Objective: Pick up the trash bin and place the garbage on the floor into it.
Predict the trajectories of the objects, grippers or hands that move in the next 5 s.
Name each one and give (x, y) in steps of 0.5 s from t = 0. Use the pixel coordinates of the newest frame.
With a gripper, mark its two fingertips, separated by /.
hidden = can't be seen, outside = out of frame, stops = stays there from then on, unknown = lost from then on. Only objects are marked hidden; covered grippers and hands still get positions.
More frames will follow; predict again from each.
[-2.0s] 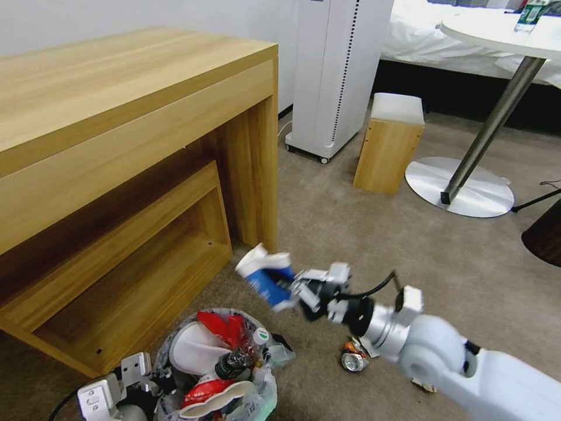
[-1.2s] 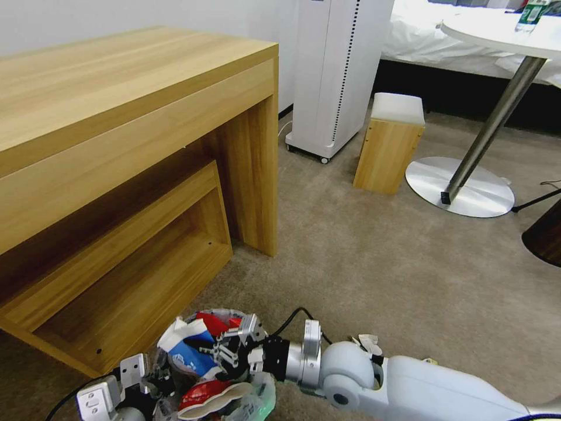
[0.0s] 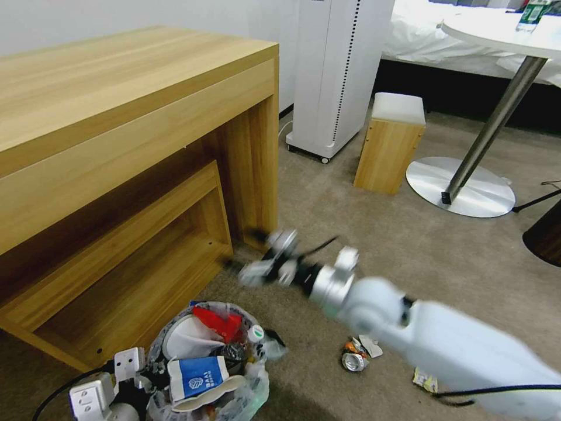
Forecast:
lined trash bin: (211, 364) (216, 367) (221, 373) (222, 376) (219, 377) (215, 375) (217, 377) (218, 377) (217, 374) (216, 365) (213, 367)
blue and white paper cup: (198, 377) (202, 382) (206, 391) (206, 398) (205, 400) (200, 395) (202, 399) (202, 399) (202, 394) (202, 381) (201, 382)
crushed orange can: (354, 356) (354, 356) (354, 356) (354, 356) (354, 356) (354, 356) (351, 358) (346, 347) (343, 298) (284, 268) (223, 313)
robot's left gripper: (164, 357)/(164, 357) (173, 359)/(173, 358) (173, 361)/(173, 361) (173, 370)/(174, 370) (173, 372)/(173, 372) (168, 370)/(169, 370) (168, 373)/(169, 373) (170, 373)/(171, 373) (169, 366)/(169, 366) (170, 353)/(170, 353) (170, 357)/(170, 357)
robot's right gripper: (255, 221)/(228, 248) (396, 207)/(360, 219) (405, 254)/(380, 277) (389, 327)/(366, 349) (367, 338)/(346, 359) (361, 345)/(340, 364) (358, 348)/(337, 368) (352, 349)/(334, 365) (348, 301)/(333, 313) (276, 262)/(270, 276) (211, 323)/(205, 340)

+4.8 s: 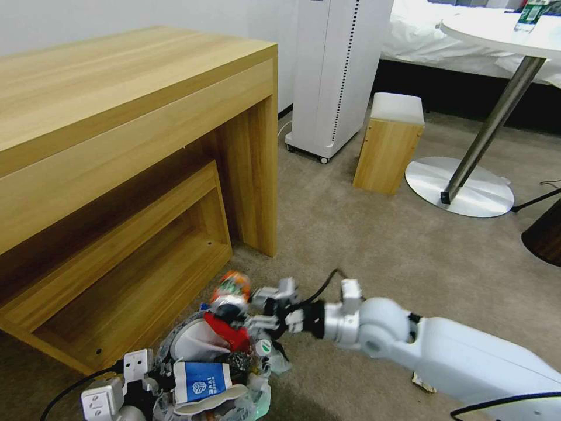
blue and white paper cup: (202, 382) (200, 383) (203, 390) (198, 383) (205, 391) (208, 386) (207, 389) (202, 392) stops
crushed orange can: (231, 294) (211, 343) (205, 398) (205, 403) (214, 409) (219, 403) (217, 406) (214, 409) stops
robot's right gripper: (226, 296)/(221, 313) (207, 348)/(202, 367) (217, 328)/(207, 374) (252, 226)/(237, 264) (345, 201)/(318, 217) (377, 255)/(349, 268) (404, 305)/(376, 313) (387, 332)/(360, 340) (378, 339)/(352, 347) (362, 345)/(342, 351) (364, 345)/(348, 349)

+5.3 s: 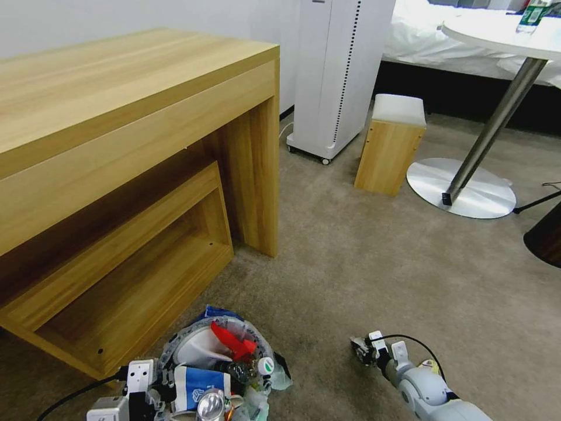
lined trash bin: (219, 370) (217, 367) (214, 361) (214, 357) (213, 359) (211, 359) (208, 358) (205, 357) (207, 359) (208, 361) (211, 363)
blue and white paper cup: (202, 389) (201, 386) (199, 378) (198, 373) (198, 376) (197, 378) (193, 378) (189, 374) (191, 377) (191, 380) (193, 383)
crushed orange can: (212, 408) (212, 406) (209, 399) (209, 393) (209, 395) (209, 396) (206, 395) (203, 392) (205, 396) (204, 399) (207, 402)
white paper scrap: (362, 346) (361, 330) (320, 270) (251, 270) (225, 306) (204, 341) (201, 365) (198, 362) (201, 365) (201, 369) (203, 374)
yellow wrapper: (427, 376) (425, 375) (425, 375) (425, 375) (425, 375) (424, 375) (421, 372) (416, 367) (410, 363) (408, 362) (403, 358)
robot's left gripper: (171, 358)/(171, 358) (170, 354)/(170, 354) (167, 344)/(167, 344) (168, 341)/(168, 341) (167, 341)/(167, 341) (167, 345)/(167, 345) (162, 344)/(163, 344) (156, 337)/(156, 337) (161, 343)/(161, 343) (159, 343)/(159, 343) (166, 349)/(166, 349)
robot's right gripper: (365, 347)/(355, 350) (358, 332)/(358, 332) (313, 261)/(313, 261) (218, 278)/(218, 279) (187, 322)/(187, 322) (191, 340)/(191, 344) (197, 324)/(194, 356) (210, 231)/(197, 274) (362, 225)/(336, 241) (415, 316)/(381, 322) (396, 260)/(365, 268)

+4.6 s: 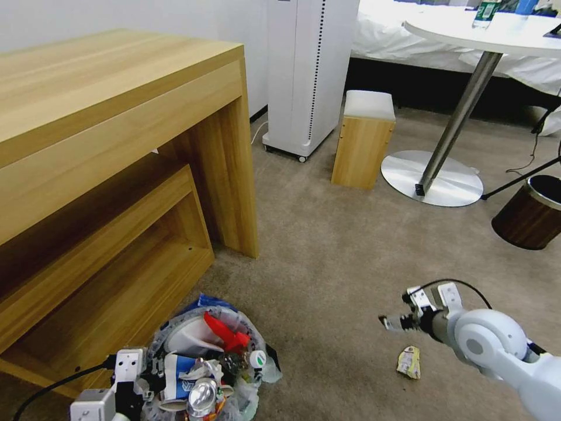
lined trash bin: (208, 361) (212, 364) (215, 365) (212, 362) (214, 363) (217, 365) (215, 364) (212, 363) (216, 369) (217, 373) (220, 375)
blue and white paper cup: (191, 381) (193, 384) (194, 386) (192, 383) (193, 383) (195, 384) (194, 383) (192, 382) (195, 391) (196, 395) (199, 397)
crushed orange can: (204, 400) (207, 403) (209, 404) (206, 401) (206, 402) (209, 403) (207, 402) (206, 400) (208, 407) (210, 411) (213, 412)
white paper scrap: (201, 370) (204, 375) (206, 377) (204, 373) (205, 373) (207, 374) (205, 372) (203, 371) (206, 382) (208, 387) (211, 389)
yellow wrapper: (408, 362) (402, 357) (393, 352) (382, 345) (377, 350) (356, 370) (357, 368) stops
robot's left gripper: (162, 345)/(162, 345) (166, 350)/(166, 350) (165, 348)/(165, 348) (164, 349)/(164, 349) (164, 350)/(165, 350) (166, 349)/(166, 349) (160, 336)/(160, 336) (163, 347)/(163, 347) (166, 355)/(166, 355) (168, 361)/(168, 361) (168, 364)/(168, 364)
robot's right gripper: (411, 307)/(378, 314) (394, 257)/(363, 265) (389, 259)/(359, 269) (386, 258)/(356, 267) (385, 258)/(355, 268) (391, 259)/(360, 271) (377, 312)/(348, 326) (391, 334)/(362, 348) (390, 342)/(364, 359) (381, 349)/(356, 367) (371, 355)/(347, 373)

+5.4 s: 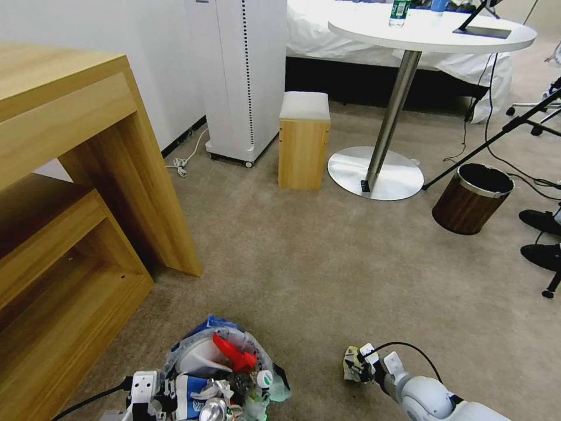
lined trash bin: (223, 375) (222, 375) (214, 367) (212, 366) (212, 367) (212, 367) (208, 367) (199, 367) (194, 370) (192, 372) (189, 370)
blue and white paper cup: (202, 398) (200, 396) (195, 386) (194, 383) (193, 386) (192, 388) (188, 388) (178, 385) (173, 388) stops
crushed orange can: (215, 413) (212, 411) (207, 403) (207, 400) (206, 402) (205, 405) (202, 404) (194, 401) (189, 403) (188, 402) (185, 399)
white paper scrap: (213, 390) (211, 389) (205, 375) (206, 373) (205, 376) (205, 378) (202, 377) (194, 373) (189, 375) (187, 375) (185, 373)
yellow wrapper: (354, 364) (349, 353) (302, 257) (213, 309) (196, 337) (183, 362) (184, 368) (177, 364) (172, 366) (171, 367) (167, 365)
robot's left gripper: (173, 368)/(173, 368) (171, 362)/(171, 362) (168, 350)/(168, 350) (170, 347)/(170, 347) (169, 351)/(169, 351) (167, 353)/(167, 353) (165, 354)/(165, 354) (154, 342)/(154, 342) (152, 360)/(152, 360) (149, 361)/(150, 361) (147, 355)/(153, 355)
robot's right gripper: (360, 353)/(345, 362) (344, 340)/(344, 340) (297, 244)/(297, 244) (205, 296)/(205, 296) (175, 331)/(175, 331) (182, 334)/(176, 349) (195, 291)/(178, 327) (261, 202)/(239, 229) (299, 220)/(277, 248) (317, 230)/(295, 257) (325, 233)/(303, 259)

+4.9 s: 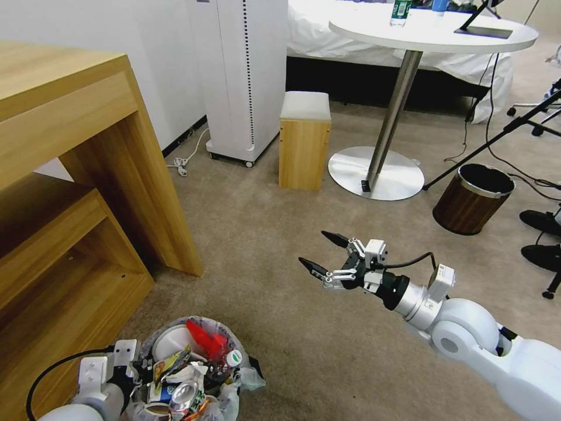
lined trash bin: (190, 371) (184, 368) (179, 366) (174, 366) stops
blue and white paper cup: (171, 387) (160, 385) (151, 380) (148, 375) stops
crushed orange can: (187, 401) (177, 394) (164, 385) (158, 378) stops
white paper scrap: (187, 375) (179, 366) (172, 358) (169, 352) stops
yellow wrapper: (170, 366) (156, 364) (144, 362) stops
robot's left gripper: (150, 358)/(152, 357) (137, 346)/(161, 345) (116, 339)/(160, 336) (107, 284)/(156, 283) (13, 264)/(87, 254) (26, 284)/(98, 270) (49, 283)/(117, 268) (72, 276)/(135, 264) stops
robot's right gripper: (324, 232)/(302, 258) (325, 236)/(303, 263) (327, 245)/(305, 272) (346, 232)/(322, 253) (468, 187)/(422, 190) outside/(536, 215) (559, 256)/(488, 243) (524, 273)/(461, 263) (519, 274)/(457, 264) stops

